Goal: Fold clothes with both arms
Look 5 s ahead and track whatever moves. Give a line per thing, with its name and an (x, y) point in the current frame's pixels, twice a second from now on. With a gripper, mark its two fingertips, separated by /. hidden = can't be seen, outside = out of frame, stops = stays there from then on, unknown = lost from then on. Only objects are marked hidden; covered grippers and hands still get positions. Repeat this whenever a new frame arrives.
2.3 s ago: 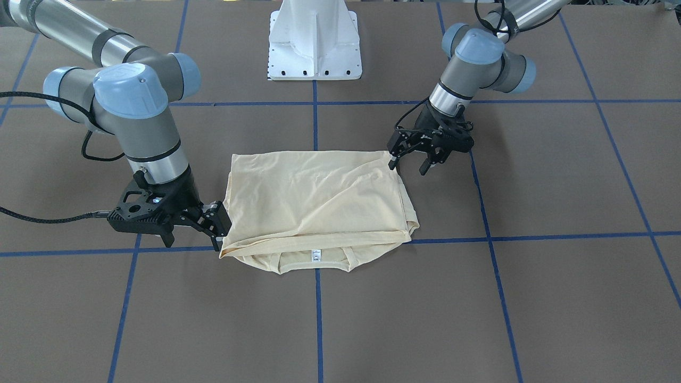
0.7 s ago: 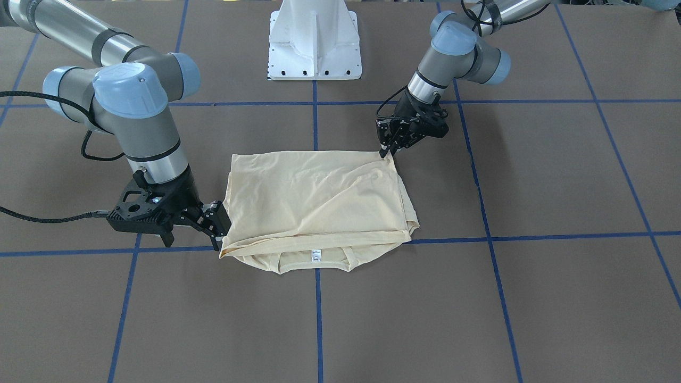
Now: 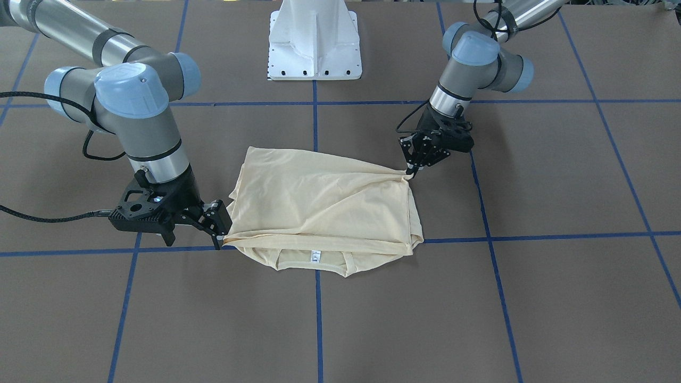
cream T-shirt: (321, 213) (344, 232) (366, 250) (379, 261) (379, 261) (379, 261) (368, 253) (356, 244) (344, 235) (341, 232) (339, 231)
robot's left gripper: (408, 177)/(408, 177) (460, 256)/(460, 255) (467, 318)/(462, 318) (490, 318)/(453, 311) (499, 308)/(455, 297) stops
robot's right gripper: (219, 246)/(174, 243) (222, 244)/(178, 241) (231, 237)/(188, 235) (271, 231)/(230, 227) (314, 241)/(280, 233) (319, 233)/(295, 229) (311, 229)/(300, 227) (303, 225)/(303, 225) (279, 188)/(279, 188) (279, 174)/(277, 174) (301, 188)/(267, 187)

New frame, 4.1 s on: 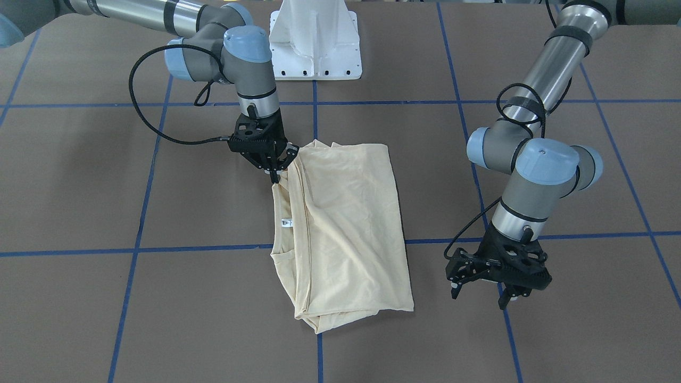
cream T-shirt: (342, 233) (340, 232) (339, 231) (337, 230) (337, 230) (337, 230) (336, 229) (332, 226) (329, 224) stops
robot's left gripper: (498, 307)/(454, 297) (498, 307)/(454, 297) (498, 307)/(454, 296) (498, 307)/(455, 297) (498, 307)/(455, 297) (498, 307)/(454, 296) (498, 306)/(454, 296) (498, 306)/(454, 296) (480, 290)/(438, 279) (425, 209)/(391, 195) (405, 171)/(374, 161)
robot's right gripper: (277, 182)/(276, 182) (284, 175)/(273, 175) (307, 191)/(269, 189) (312, 177)/(275, 175) (303, 171)/(280, 170) (293, 168)/(293, 168) (272, 162)/(272, 162) (268, 160)/(256, 160) (284, 163)/(247, 164) (265, 148)/(227, 151) (255, 145)/(216, 148)

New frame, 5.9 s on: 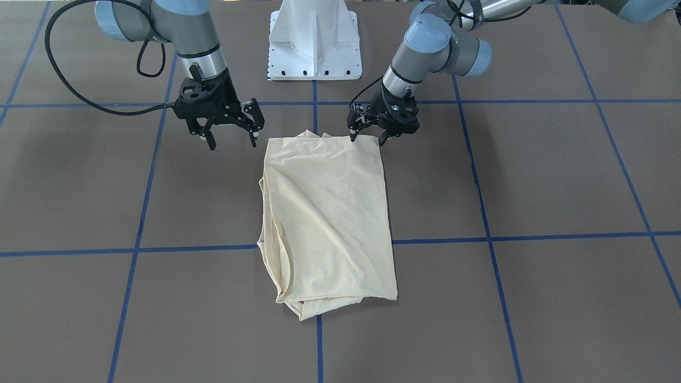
cream T-shirt: (327, 222) (327, 222) (327, 222) (327, 222) (327, 222) (327, 222) (327, 222) (327, 222) (327, 222) (325, 219) (319, 203)
robot's left gripper: (379, 145)/(351, 140) (376, 145)/(353, 141) (379, 145)/(355, 142) (380, 145)/(356, 142) (374, 146)/(359, 144) (364, 144)/(364, 144) (364, 143)/(363, 143) (363, 143)/(362, 143) (363, 143)/(363, 143) (363, 143)/(362, 143) (358, 133)/(358, 132)
robot's right gripper: (254, 146)/(216, 149) (255, 146)/(216, 149) (254, 146)/(216, 149) (255, 147)/(216, 150) (254, 147)/(216, 150) (257, 155)/(220, 156) (273, 170)/(242, 167) (275, 179)/(255, 176) (280, 178)/(262, 176) (272, 177)/(271, 176) (272, 162)/(271, 162)

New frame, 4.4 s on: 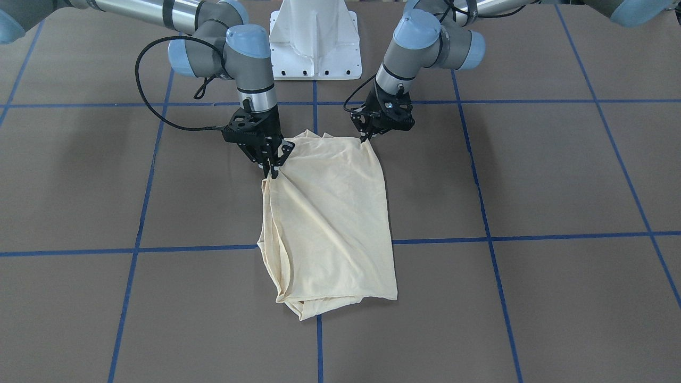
cream T-shirt: (327, 222) (320, 206) (315, 187) (312, 162) (311, 177) (311, 197) (309, 203) (307, 207) stops
robot's left gripper: (363, 143)/(362, 143) (360, 137)/(359, 137) (354, 98)/(353, 98) (354, 84)/(353, 83) (355, 119)/(354, 118) (360, 167)/(359, 167) (362, 214)/(360, 214) (388, 236)/(361, 234) (441, 241)/(399, 230) stops
robot's right gripper: (276, 177)/(267, 176) (273, 169)/(272, 169) (266, 121)/(264, 121) (262, 114)/(261, 114) (260, 154)/(259, 154) (257, 185)/(256, 185) (254, 212)/(252, 212) (284, 214)/(257, 210) (323, 188)/(284, 186) (332, 193)/(307, 191) (324, 202)/(317, 201)

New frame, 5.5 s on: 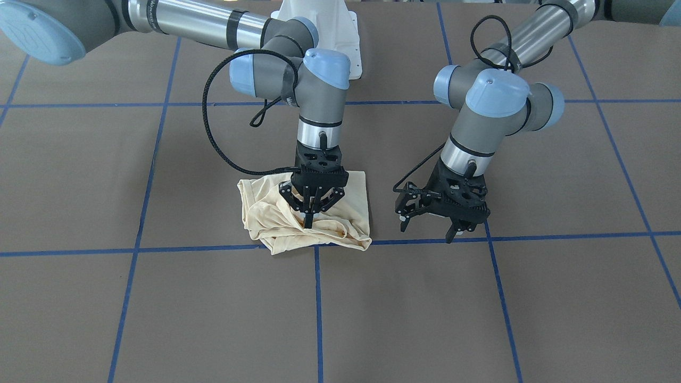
robot's left gripper: (445, 241)/(403, 230) (448, 238)/(406, 227) (449, 237)/(407, 226) (448, 237)/(407, 226) (448, 236)/(406, 226) (448, 236)/(406, 226) (448, 236)/(407, 226) (448, 236)/(406, 225) (447, 234)/(405, 223) (471, 211)/(428, 198) (584, 182)/(530, 169)
robot's right gripper: (308, 227)/(307, 227) (327, 260)/(314, 261) (350, 234)/(309, 235) (329, 202)/(290, 198) (321, 202)/(296, 199) (318, 199)/(295, 195) (296, 214)/(290, 213) (270, 266)/(270, 266) (268, 285)/(264, 284) (244, 260)/(204, 259) (103, 206)/(46, 210)

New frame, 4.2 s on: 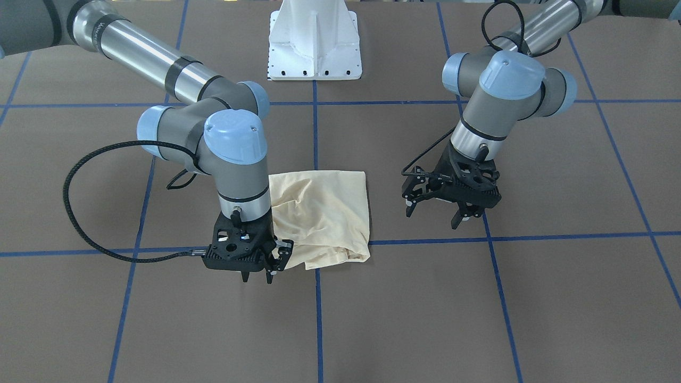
robot's left gripper: (450, 227)/(409, 215) (513, 193)/(465, 180) (675, 173)/(613, 159) outside outside outside outside outside outside outside outside
robot's right gripper: (267, 280)/(251, 279) (183, 229)/(131, 231) (18, 192)/outside outside outside outside outside stops

